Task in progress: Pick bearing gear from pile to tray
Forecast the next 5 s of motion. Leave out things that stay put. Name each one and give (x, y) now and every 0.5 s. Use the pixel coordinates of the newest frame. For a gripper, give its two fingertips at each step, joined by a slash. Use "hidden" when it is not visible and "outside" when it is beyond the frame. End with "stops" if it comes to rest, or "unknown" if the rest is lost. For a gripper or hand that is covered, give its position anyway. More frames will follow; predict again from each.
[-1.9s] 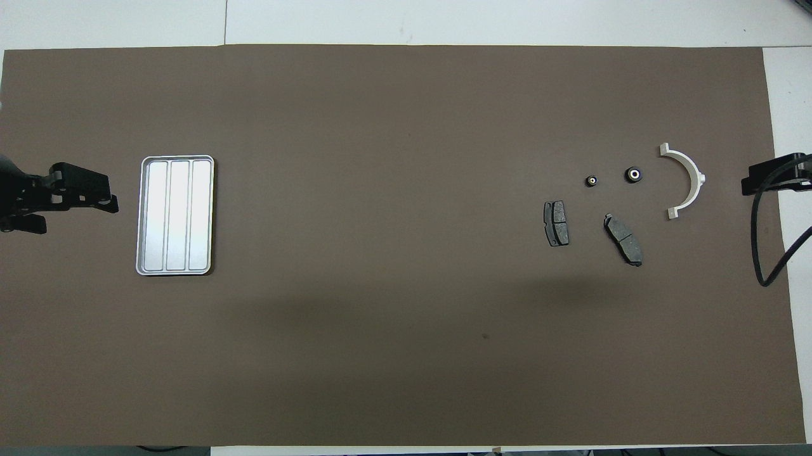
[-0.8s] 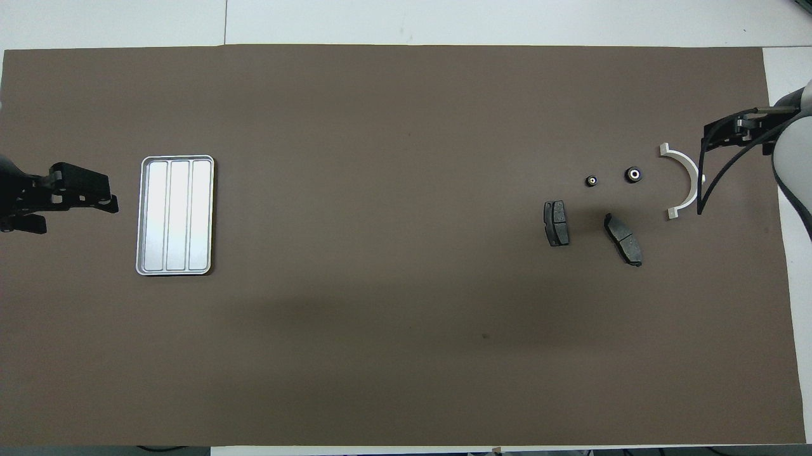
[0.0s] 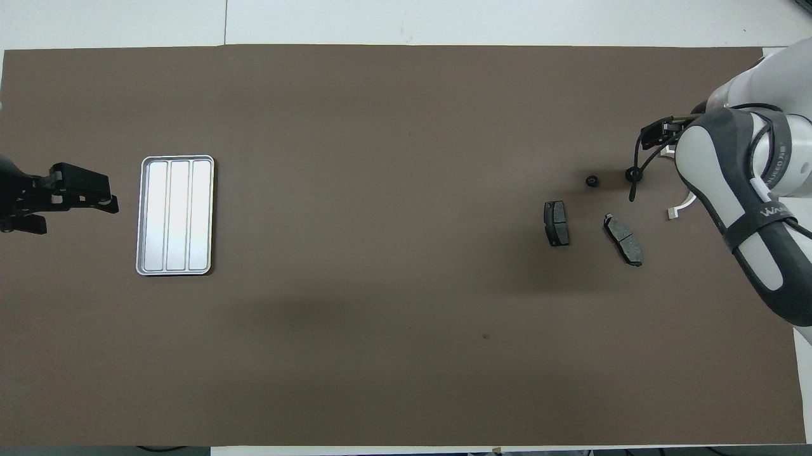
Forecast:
robot's right gripper: (695, 144)/(646, 144) (682, 158)/(635, 158) (672, 163)/(627, 164) (658, 164)/(614, 166) (653, 170)/(613, 171) (649, 174)/(613, 176) (636, 175)/(620, 176) (642, 155)/(625, 156) (562, 143)/(543, 142) (435, 195)/(415, 193) (413, 214)/(395, 212)

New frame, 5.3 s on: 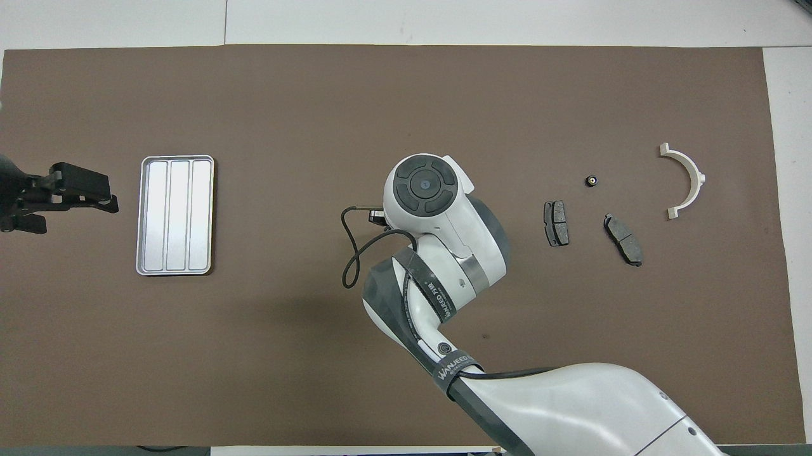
robot's left gripper: (109, 204)/(41, 224) (109, 204)/(40, 224) (111, 204)/(43, 224) (129, 211)/(64, 234) (228, 214)/(171, 240) (351, 221)/(305, 246) (403, 216)/(366, 243) (410, 216)/(375, 244) (418, 227)/(385, 254) (422, 211)/(390, 240) (419, 216)/(390, 242)
robot's right gripper: (416, 225)/(399, 223) (417, 236)/(401, 234) (414, 241)/(398, 239) (428, 233)/(392, 228) (525, 165)/(481, 161) (608, 145)/(565, 147) (613, 159)/(575, 161) (615, 174)/(578, 176) (617, 175)/(581, 177) (613, 176)/(578, 178) (608, 176)/(573, 179)

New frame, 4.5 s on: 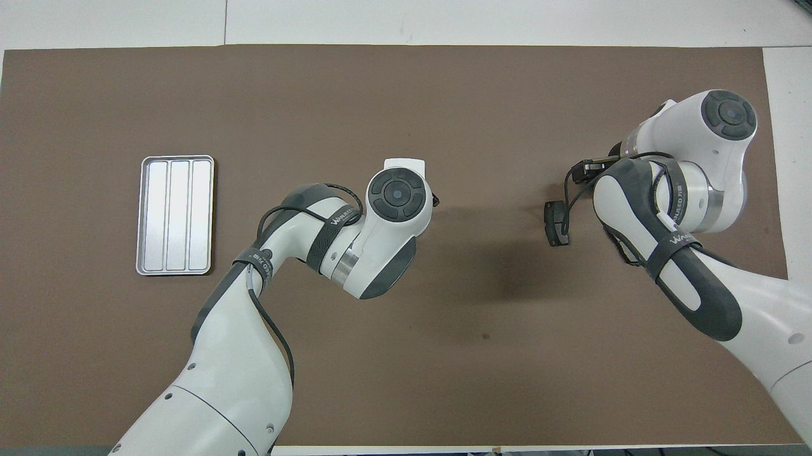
larger black bearing gear: hidden hidden hidden hidden hidden (330, 214) (255, 213) (191, 220) (183, 231) (187, 239) (187, 239)
robot's left gripper: (421, 211)/(389, 240) (419, 216)/(390, 242) (418, 220)/(391, 243) (416, 224)/(393, 243) (410, 231)/(396, 243) (362, 209)/(350, 221) (262, 200)/(246, 209) (173, 205)/(155, 211) (187, 224)/(171, 230) (191, 230)/(175, 236) (190, 213)/(167, 222)
robot's right gripper: (612, 176)/(577, 178) (607, 176)/(573, 179) (601, 176)/(574, 178) (593, 175)/(583, 176) (600, 157)/(589, 158) (600, 151)/(589, 152) (511, 176)/(500, 175) (417, 231)/(405, 228) (397, 242)/(386, 239) (409, 231)/(398, 229) (409, 231)/(399, 228)

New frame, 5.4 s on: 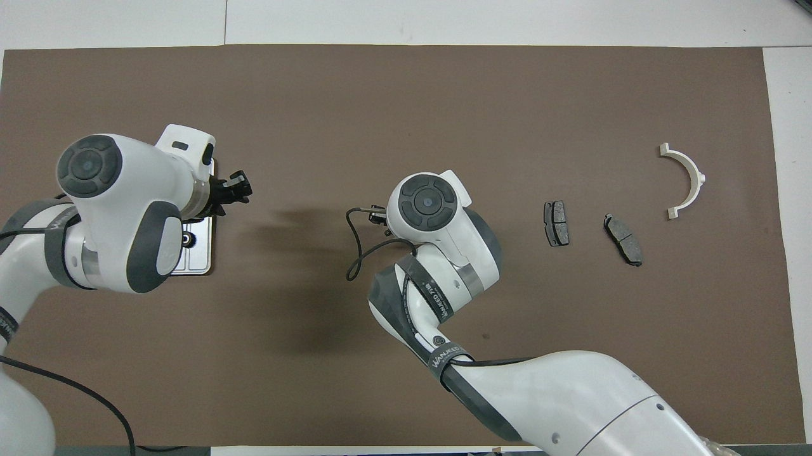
smaller black bearing gear: hidden (402, 234) (402, 234) hidden hidden hidden hidden hidden (181, 199) (180, 201) (190, 208)
robot's left gripper: (246, 196)/(224, 208) (314, 199)/(293, 213) (396, 213)/(380, 224) (406, 220)/(390, 231) (410, 228)/(387, 242) (405, 230)/(391, 240) (400, 231)/(391, 237) (312, 198)/(301, 204) (191, 194)/(179, 198) (185, 196)/(174, 200) (196, 205)/(185, 209)
robot's right gripper: (421, 227)/(392, 221) (542, 146)/(488, 140) (696, 147)/(630, 156) (750, 172)/(683, 177) (781, 190)/(714, 191) (786, 196)/(719, 197) (792, 200)/(724, 199) (791, 210)/(723, 210) (793, 211)/(724, 211) (801, 211)/(731, 211) (801, 211)/(730, 212)

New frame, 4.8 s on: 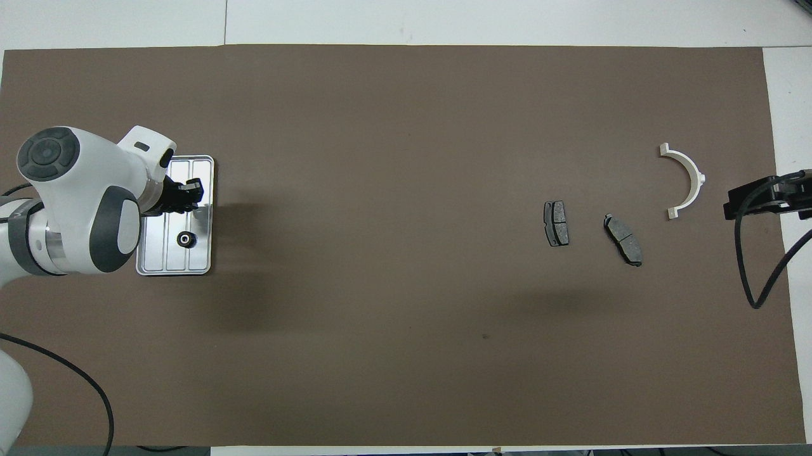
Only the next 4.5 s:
robot's left gripper: (192, 202)/(181, 206) (197, 208)/(186, 211) (201, 202)/(176, 211) (168, 182)/(120, 201) (126, 208)/(66, 231) (119, 220)/(58, 244) (135, 211)/(75, 232) (136, 203)/(77, 226) (135, 201)/(75, 224) (115, 187)/(52, 212)

